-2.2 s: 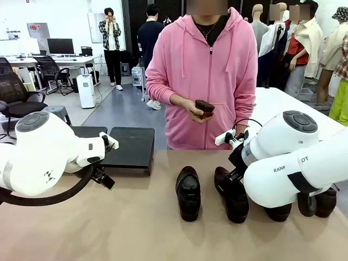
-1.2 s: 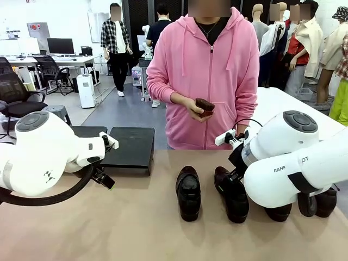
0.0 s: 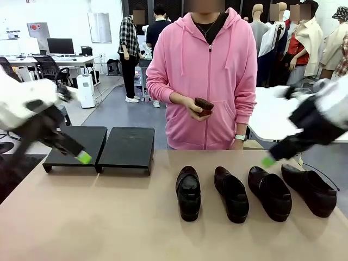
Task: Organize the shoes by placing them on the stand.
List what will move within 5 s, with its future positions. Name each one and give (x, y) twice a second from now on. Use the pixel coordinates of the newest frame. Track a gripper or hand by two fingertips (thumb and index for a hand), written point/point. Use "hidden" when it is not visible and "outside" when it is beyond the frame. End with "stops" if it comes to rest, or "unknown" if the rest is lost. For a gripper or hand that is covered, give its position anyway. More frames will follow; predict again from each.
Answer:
black leather shoe: (188, 194) (188, 194) (188, 194) (189, 188) (193, 165) (196, 133) (195, 125) (196, 121) (201, 122) stops
black leather shoe: (270, 194) (270, 194) (270, 194) (270, 194) (270, 194) (270, 194) (270, 194) (270, 193) (270, 193) (269, 193) (286, 182)
brown shoe brush: (204, 107) (197, 107) (185, 109) (176, 113) (176, 114) (171, 111) (171, 109) (180, 104) (191, 103) (193, 105) (186, 103)
hand on the left: (202, 110)/(210, 115) (194, 111)/(203, 116) (180, 114)/(189, 119) (170, 118)/(179, 123) (170, 118)/(178, 125) (165, 114)/(173, 120) (164, 112)/(173, 118) (179, 108)/(186, 107) (191, 108)/(200, 101) (192, 109)/(202, 101) (185, 105)/(195, 102)
hand on the right: (231, 152)/(233, 160) (217, 142)/(217, 152) (199, 155)/(204, 169) (192, 179)/(205, 200) (199, 160)/(206, 178) (203, 126)/(207, 144) (203, 116)/(207, 135) (204, 114)/(209, 132) (210, 114)/(214, 133) stops
robot's left gripper: (80, 159)/(63, 151) outside outside stops
robot's right gripper: (296, 158)/(276, 163) outside outside (321, 169)/(294, 169) (346, 156)/(321, 149) (344, 159)/(318, 153) (297, 176)/(273, 174) (291, 185)/(268, 183) (288, 190)/(270, 188) (283, 191)/(276, 191) (284, 188)/(283, 188)

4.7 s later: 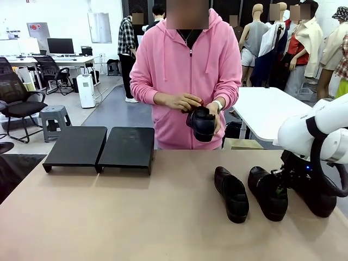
black leather shoe: (201, 123) (199, 124) (197, 125) (195, 138) (194, 167) (192, 195) stops
black leather shoe: (269, 194) (297, 174) (318, 163) (331, 161) (339, 164) (347, 166) (283, 144) (206, 168) (127, 203) (129, 215) (131, 219)
brown shoe brush: (192, 105) (182, 101) (180, 98) (181, 99) (181, 102) (181, 105) (184, 103) hidden hidden (187, 103) (190, 104)
hand on the left: (191, 109)/(202, 101) (181, 103)/(190, 103) (178, 100)/(187, 103) (180, 100)/(189, 104) (178, 103)/(187, 108) (177, 107)/(185, 112) (182, 104)/(190, 109) (181, 104)/(189, 109) (179, 104)/(188, 109) (185, 105)/(194, 109) (189, 106)/(198, 110)
hand on the right: (211, 114)/(214, 134) (208, 115)/(212, 134) (205, 117)/(209, 136) (203, 131)/(208, 149) (202, 160)/(211, 178) (201, 190)/(214, 207) (202, 147)/(207, 153) (209, 138)/(211, 143) (216, 137)/(219, 144) (229, 136)/(230, 145) (241, 169)/(244, 177)
robot's right gripper: (281, 192)/(279, 192) (299, 177)/(298, 177) outside (324, 160)/(323, 160) (341, 158)/(339, 157) outside (305, 143)/(304, 142) (177, 160)/(175, 160) (139, 204)/(137, 204) (142, 213)/(139, 213) (140, 203)/(124, 199)

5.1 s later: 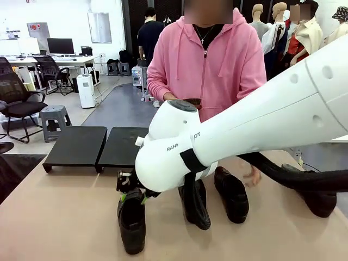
black leather shoe: (232, 195) (232, 195) (232, 156) hidden hidden (208, 111) (213, 111) (218, 112) (224, 114) (220, 114) (217, 115)
brown shoe brush: (191, 104) hidden (191, 105) hidden hidden (181, 100) (192, 99) (207, 97) (212, 96) (210, 95) (208, 96)
hand on the left: (190, 106)/(199, 110) (190, 111)/(200, 115) (189, 108)/(199, 112) (183, 105)/(192, 108) (180, 103)/(189, 106) (178, 102)/(187, 105) (190, 101)/(199, 100) (205, 99)/(215, 95) (211, 99)/(221, 92) (208, 98)/(218, 91) (206, 98)/(217, 91)
hand on the right: (243, 177)/(247, 185) (242, 193)/(251, 214) (240, 148)/(247, 166) (224, 117)/(229, 135) (220, 110)/(223, 127) (221, 107)/(221, 125) (225, 105)/(226, 124) (229, 104)/(231, 125) (236, 105)/(238, 127) (232, 106)/(234, 127) (227, 108)/(229, 129)
robot's left gripper: outside outside outside outside outside outside outside outside outside (129, 189)/(97, 191) (174, 182)/(141, 187)
robot's right gripper: (142, 198)/(123, 194) (170, 171)/(144, 165) (136, 203)/(104, 204) (148, 186)/(117, 187) (256, 150)/(233, 140) (334, 156)/(324, 135) stops

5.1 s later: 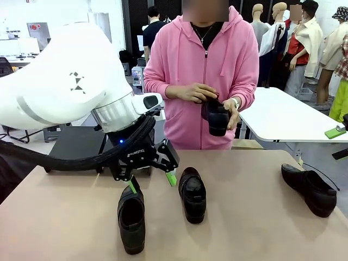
black leather shoe: (216, 116) (215, 115) (215, 115) (215, 114) (219, 113) (221, 111) (222, 110) (222, 110) stops
black leather shoe: (132, 219) (132, 219) (132, 219) (132, 219) (132, 219) (133, 219) (125, 212) (110, 200) (96, 188) (100, 181) (95, 148)
hand on the right: (226, 108)/(228, 129) (224, 106)/(227, 128) (225, 105)/(227, 127) (226, 105)/(228, 126) (231, 104)/(232, 125) (234, 102)/(235, 124) (235, 101)/(237, 123) (235, 101)/(237, 123) (235, 100)/(237, 123) stops
robot's left gripper: (174, 183)/(141, 189) (175, 199)/(144, 204) (169, 213)/(141, 220) (166, 214)/(138, 221) (165, 214)/(138, 220) (157, 215)/(143, 218) (150, 218)/(149, 218) (150, 210)/(148, 210) (103, 183)/(101, 182) (102, 189)/(101, 188) (105, 141)/(105, 141)

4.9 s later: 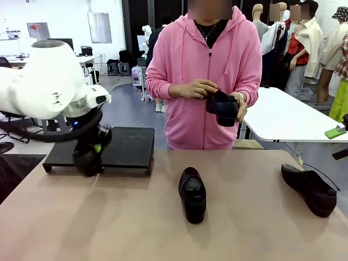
black leather shoe: (223, 108) (222, 107) (222, 108) (222, 109) (222, 108) (221, 109) (221, 108) (220, 106) (218, 102) stops
black leather shoe: (92, 152) (110, 131) (115, 138) (115, 141) stops
brown shoe brush: (210, 92) (211, 91) (211, 91) (211, 92) (210, 92) (210, 92) (209, 91) (209, 90) (206, 88) stops
hand on the left: (208, 95)/(218, 86) (209, 94)/(220, 86) (208, 94)/(219, 86) (209, 94)/(219, 86) (208, 94)/(219, 86) (209, 94)/(219, 86) (206, 93)/(217, 85) (208, 92)/(218, 85) (204, 90)/(214, 82) stops
hand on the right: (236, 98)/(238, 120) (235, 98)/(238, 119) (234, 99)/(237, 120) (234, 99)/(237, 120) (235, 99)/(237, 120) (234, 99)/(236, 121) (233, 98)/(236, 120) (232, 96)/(235, 118) (230, 92)/(232, 113) stops
robot's left gripper: (99, 149)/(98, 149) (115, 128)/(114, 128) (119, 135)/(119, 135) (121, 135)/(116, 135) (124, 128)/(107, 125) (99, 145)/(75, 143) (44, 142)/(25, 159) (47, 134)/(31, 154) stops
robot's right gripper: (334, 157)/(327, 136) (334, 157)/(327, 136) (334, 157)/(327, 136) (334, 157)/(327, 136) (334, 158)/(327, 136) (334, 158)/(327, 136) (334, 158)/(327, 136) (334, 158)/(327, 136) (334, 158)/(327, 136) (334, 158)/(327, 136) (315, 155)/(298, 143)

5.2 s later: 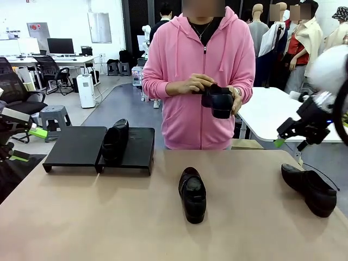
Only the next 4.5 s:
black leather shoe: (218, 100) (219, 101) (221, 101) (222, 101) (221, 100) (215, 97) (214, 97) (212, 96) (213, 99) (223, 134)
black leather shoe: (310, 190) (310, 190) (310, 190) (310, 190) (310, 190) (310, 190) (316, 178) (322, 166) (322, 169) (304, 174)
brown shoe brush: (205, 87) (207, 87) (210, 88) (210, 88) (206, 86) (193, 76) (191, 76) (189, 76) (189, 78) (195, 81)
hand on the left: (204, 89)/(215, 81) (206, 89)/(217, 82) (208, 89)/(219, 82) (208, 89)/(219, 82) (204, 87)/(215, 82) (195, 74)/(201, 81) (191, 73)/(198, 79) (187, 73)/(195, 78) (187, 74)/(195, 78) (193, 77)/(200, 82)
hand on the right: (231, 91)/(233, 112) (232, 91)/(234, 113) (234, 91)/(236, 114) (235, 91)/(238, 113) (234, 91)/(237, 113) (229, 88)/(232, 110) (227, 87)/(230, 108) (225, 86)/(228, 107) (226, 89)/(229, 111) (235, 126)/(241, 146)
robot's right gripper: (299, 150)/(278, 144) (318, 151)/(292, 148) (319, 168)/(293, 167) (316, 181)/(291, 180) (316, 183)/(292, 181) (309, 188)/(296, 188) (304, 189)/(303, 189) (313, 170)/(312, 169) (320, 166)/(319, 166) (308, 174)/(307, 173)

